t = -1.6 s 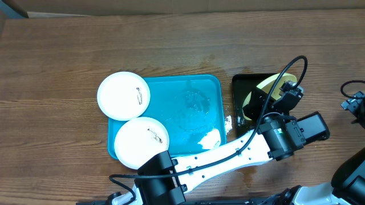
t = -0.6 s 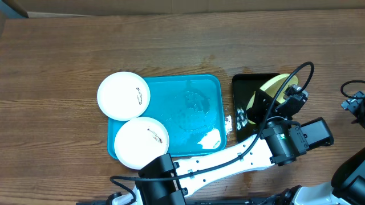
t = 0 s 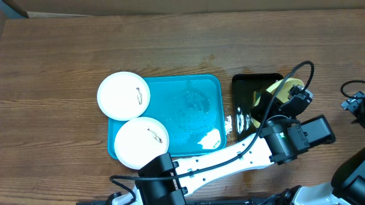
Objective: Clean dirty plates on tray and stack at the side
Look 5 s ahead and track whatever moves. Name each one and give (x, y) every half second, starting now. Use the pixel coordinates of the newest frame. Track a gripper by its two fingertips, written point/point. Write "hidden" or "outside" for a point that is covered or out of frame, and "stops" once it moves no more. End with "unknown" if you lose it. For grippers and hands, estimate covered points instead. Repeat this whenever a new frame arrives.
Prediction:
pale yellow plate: (277, 104) (193, 84) (109, 65) (74, 64) (72, 75) (70, 85) stops
robot's left gripper: (263, 91)/(263, 91) (214, 52)/(214, 52) (72, 53)/(72, 53) (48, 95)/(48, 95) (42, 109)/(61, 90) (78, 100)/(95, 86) (88, 95)/(106, 87) (96, 103)/(108, 98) (118, 95)/(130, 90) (119, 86)/(131, 82) (96, 97)/(109, 91)

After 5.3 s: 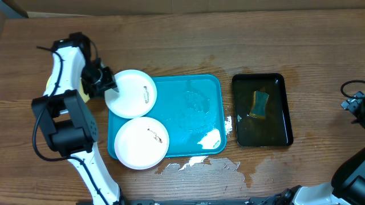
white plate: (131, 94) (137, 93) (137, 93) (137, 93) (139, 93) (155, 95) (186, 101) (193, 99) (193, 98) (189, 98) (186, 99)
robot's left gripper: (106, 97)/(119, 91) (125, 95)/(139, 90) (123, 89)/(137, 85) (103, 93)/(118, 88) (112, 95)/(127, 90) (133, 96)/(146, 92) (164, 96)/(181, 94) (169, 97)/(172, 96) (165, 100)/(172, 99) (164, 100)/(164, 100) (161, 103)/(161, 103)
robot's right gripper: (353, 111)/outside (353, 111)/outside (352, 111)/outside (352, 111)/outside (353, 111)/outside (353, 111)/outside (352, 111)/outside (353, 111)/outside (353, 111)/outside (358, 99)/outside (342, 84)/(361, 106)

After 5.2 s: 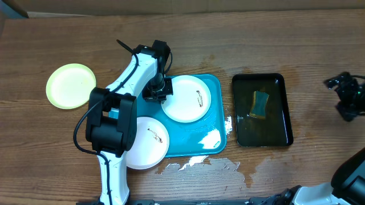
white plate: (186, 99) (188, 99) (189, 99) (191, 99) (192, 99) stops
robot's left gripper: (161, 102)/(161, 102) (163, 101)/(163, 101) (165, 100)/(165, 100) (167, 99)/(167, 99) (167, 99)/(168, 99) (168, 98)/(170, 98) (169, 98)/(171, 98) (169, 98)/(171, 98) (169, 98)/(171, 98) (169, 98)/(171, 98) (172, 98)/(172, 98)
robot's right gripper: (321, 83)/(335, 104) (256, 96)/(281, 104) (258, 98)/(271, 102) (255, 101)/(264, 103) (250, 100)/(262, 102) (250, 99)/(260, 100) (249, 97)/(262, 99) (251, 93)/(259, 95) (249, 97)/(263, 99) (251, 102)/(262, 103) (260, 95)/(260, 95)

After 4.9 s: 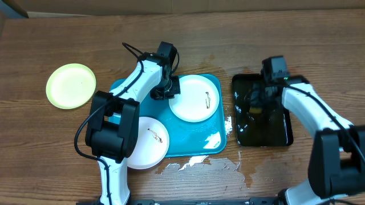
green and yellow sponge: (257, 100) (258, 100) (259, 99) (258, 101) (253, 101) (236, 100) (219, 98) (204, 98) (205, 103) (204, 105) (205, 106)
robot's left gripper: (170, 98)/(171, 98) (171, 99)/(174, 98) (170, 100)/(170, 100) (166, 104)/(174, 101) (169, 102)/(169, 102) (169, 102)/(169, 102) (171, 102)/(171, 102) stops
robot's right gripper: (257, 101)/(258, 101) (261, 99)/(261, 99) (260, 101)/(260, 101) (261, 102)/(261, 102) (248, 98)/(248, 98) (212, 94)/(212, 94) (206, 98)/(206, 98) (205, 98)/(208, 98) (201, 102)/(212, 100) (202, 105)/(212, 103) (202, 111)/(212, 108)

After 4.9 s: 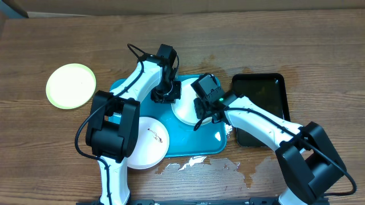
green and yellow sponge: (204, 106) (207, 106) (207, 106) (208, 105) (210, 101) (208, 94) (204, 89) (201, 85) (200, 81) (199, 77) (197, 84)
robot's right gripper: (202, 109)/(212, 107) (210, 111)/(212, 111) (207, 111)/(216, 109) (215, 110)/(215, 110) (218, 105)/(218, 105) (216, 102)/(216, 102) (212, 98)/(213, 98) (211, 93)/(211, 93) (208, 93)/(208, 93) (204, 87)/(204, 87) (202, 94)/(203, 94)

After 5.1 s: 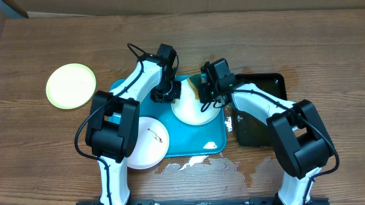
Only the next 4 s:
white plate: (196, 101) (196, 101) (196, 101) (196, 101) (195, 101) (194, 101) (194, 101) (192, 99) (194, 91)
green and yellow sponge: (196, 85) (201, 83) (216, 67) (257, 85) (257, 94) (255, 98) (252, 103) stops
robot's left gripper: (173, 103)/(173, 103) (173, 103)/(173, 103) (172, 103)/(174, 103) (169, 104)/(177, 104) (170, 104)/(175, 104) (172, 105)/(172, 105) (170, 99)/(170, 99) (168, 97)/(168, 98) (169, 85)/(169, 85)
robot's right gripper: (204, 94)/(204, 94) (213, 93)/(213, 93) (224, 79)/(224, 79) (261, 95)/(261, 95) (255, 108)/(255, 108) (247, 106)/(261, 109) (251, 99)/(273, 104) (258, 96)/(284, 104) (262, 91)/(288, 101)

